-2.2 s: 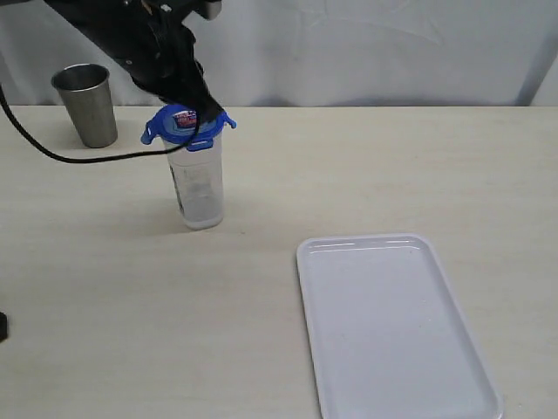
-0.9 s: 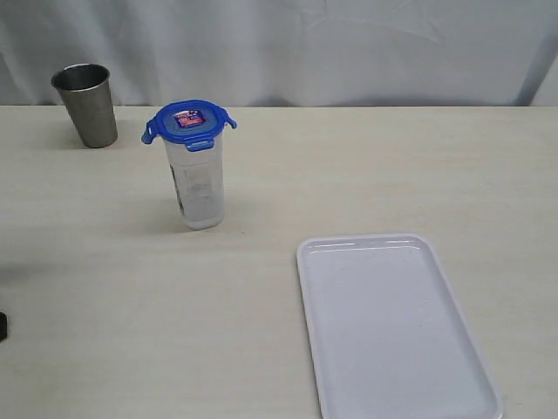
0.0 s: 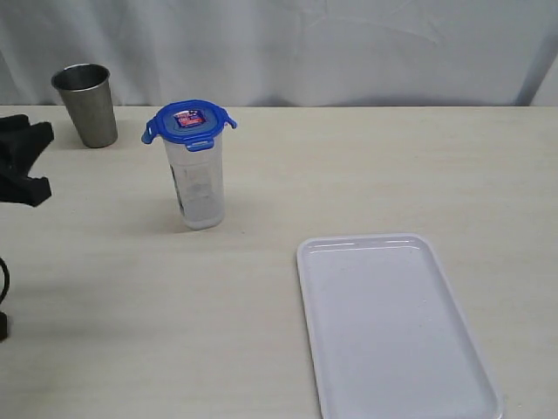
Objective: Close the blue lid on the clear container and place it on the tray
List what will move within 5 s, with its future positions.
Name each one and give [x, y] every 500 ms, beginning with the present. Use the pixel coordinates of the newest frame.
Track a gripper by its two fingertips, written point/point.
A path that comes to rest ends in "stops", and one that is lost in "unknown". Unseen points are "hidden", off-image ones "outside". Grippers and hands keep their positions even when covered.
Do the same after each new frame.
clear container with blue lid: [194, 161] [194, 161] [194, 161] [194, 161] [194, 161] [194, 161] [197, 160] [200, 148] stops
robot's left gripper: [27, 123]/[55, 132] [112, 164]/[153, 197] [157, 152]/[191, 189] [191, 157]/[219, 197] [202, 163]/[231, 202] [204, 167]/[231, 206] [205, 171]/[229, 201] [219, 163]/[236, 200] [224, 162]/[234, 205] [225, 163]/[233, 208] [225, 162]/[233, 209]

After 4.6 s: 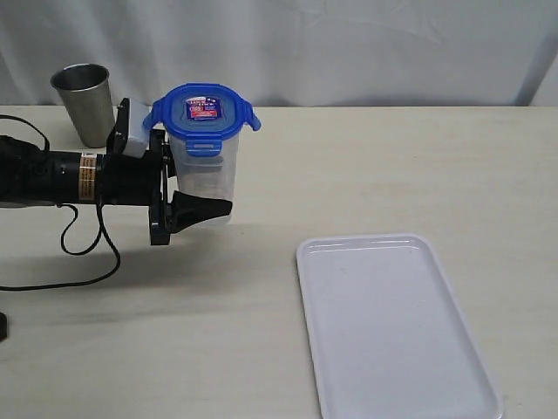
clear container with blue lid: [203, 149] [204, 149] [204, 149] [203, 151] [199, 155] [193, 160] [198, 172] [206, 184] [205, 184] [202, 184] [199, 184]
robot's left gripper: [225, 163]/[233, 208] [225, 162]/[233, 209] [225, 162]/[233, 209] [225, 162]/[233, 209] [225, 165]/[231, 213] [219, 172]/[226, 218] [221, 191]/[228, 235] [228, 193]/[240, 232] stops
robot's right gripper: outside outside [442, 110]/[469, 114] [236, 83]/[268, 89] [215, 118]/[245, 122] [203, 132]/[230, 138] [210, 154]/[233, 159] [225, 160]/[248, 162] [223, 156]/[247, 157] [209, 162]/[237, 165] [205, 170]/[230, 176]

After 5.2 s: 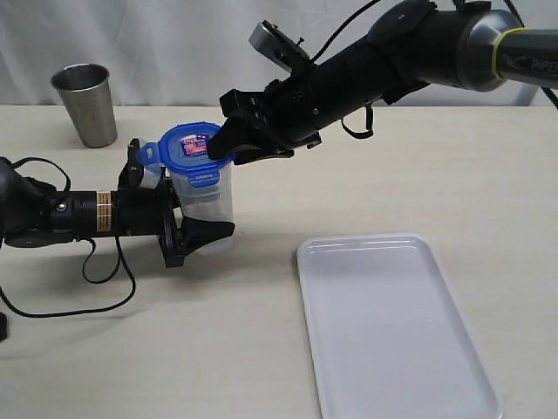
clear container with blue lid: [198, 183] [197, 182] [205, 187] [212, 189] [215, 188] [211, 187] [206, 186] stops
robot's right gripper: [201, 170]/[225, 176] [200, 169]/[226, 177] [204, 168]/[238, 170] [235, 155]/[270, 147] [224, 148]/[240, 114] [229, 174]/[234, 140] [221, 189]/[222, 156] [221, 191]/[217, 158] [215, 194]/[214, 156] [195, 168]/[219, 139] [223, 127]/[248, 128]

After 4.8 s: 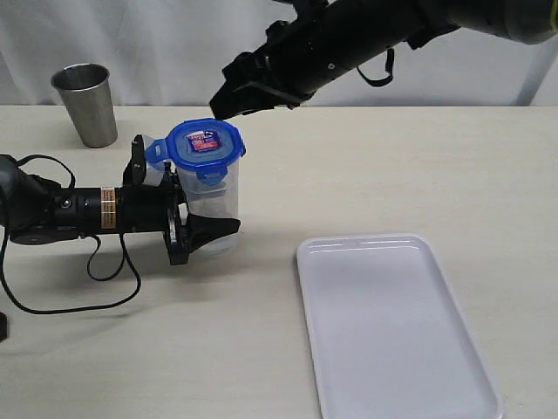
clear container with blue lid: [206, 182] [201, 182] [195, 181] [198, 180] [208, 184] [208, 191] [210, 199] [214, 194] [216, 171] [216, 162] [221, 159]
robot's left gripper: [228, 188]/[240, 226] [227, 189]/[240, 227] [223, 189]/[236, 227] [224, 189]/[236, 228] [229, 182]/[236, 232] [227, 168]/[233, 220] [227, 168]/[232, 220] [228, 175]/[232, 229] [217, 165]/[234, 208] stops
robot's right gripper: [210, 110]/[236, 107] [213, 148]/[237, 152] [206, 152]/[224, 159] [216, 145]/[233, 152] [258, 98]/[267, 73] [207, 180]/[204, 138] [211, 191]/[208, 152] [216, 212]/[214, 182] [239, 143]/[252, 122] [220, 130]/[222, 128] [260, 141]/[262, 140]

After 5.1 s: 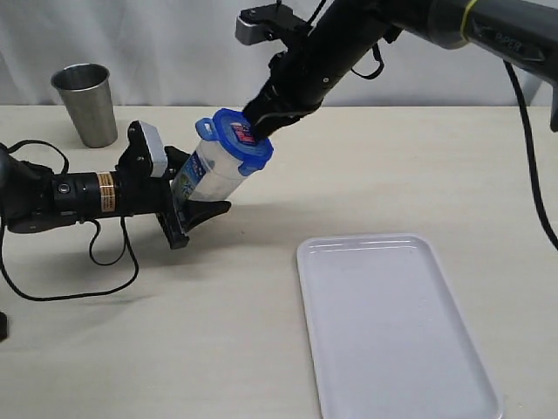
clear container with blue lid: [221, 159] [221, 163] [221, 163] [220, 163] [220, 162] [221, 162] [222, 162] [254, 169] [294, 174] [326, 170] [343, 177]
robot's left gripper: [214, 166]/[231, 207] [211, 169]/[227, 209] [212, 169]/[228, 210] [210, 169]/[227, 209] [206, 166]/[224, 205] [204, 164]/[223, 205] [214, 165]/[231, 208] [214, 149]/[230, 194] [278, 149]/[267, 203] [316, 125]/[280, 169] [317, 138]/[291, 189]
robot's right gripper: [253, 131]/[255, 130] [200, 122]/[225, 114] [203, 143]/[227, 133] [209, 153]/[232, 139] [213, 161]/[232, 147] [232, 163]/[247, 148] [170, 133]/[194, 111] [249, 62]/[252, 60] [382, 18]/[385, 17] [451, 30]/[454, 28] [451, 29]/[455, 28]

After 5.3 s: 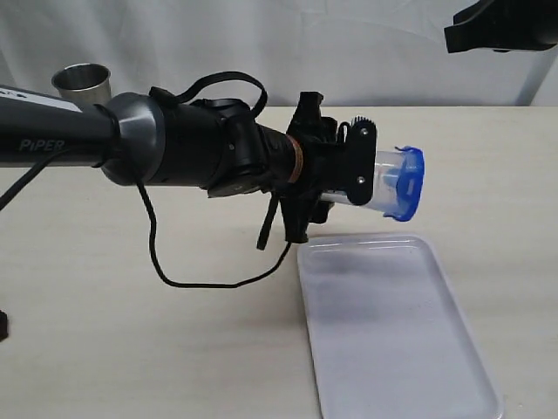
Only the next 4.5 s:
clear container with blue lid: [373, 181] [413, 98] [419, 179] [421, 216] [417, 223] [402, 230] [387, 231] [383, 229] stops
robot's left gripper: [335, 147]/[330, 206] [362, 108]/[399, 157] [404, 204]/[418, 256] [409, 224]/[414, 278] [404, 231]/[410, 284] [400, 228]/[409, 279] [397, 226]/[408, 275] [393, 217]/[404, 273] [364, 229]/[365, 286] [326, 221]/[326, 226]
robot's right gripper: [451, 29]/[455, 28] [451, 29]/[455, 28] [461, 8]/[465, 7] [465, 121]/[468, 121] [456, 189]/[459, 190] [408, 185]/[411, 184] [387, 193]/[390, 192] [382, 198]/[384, 198] stops

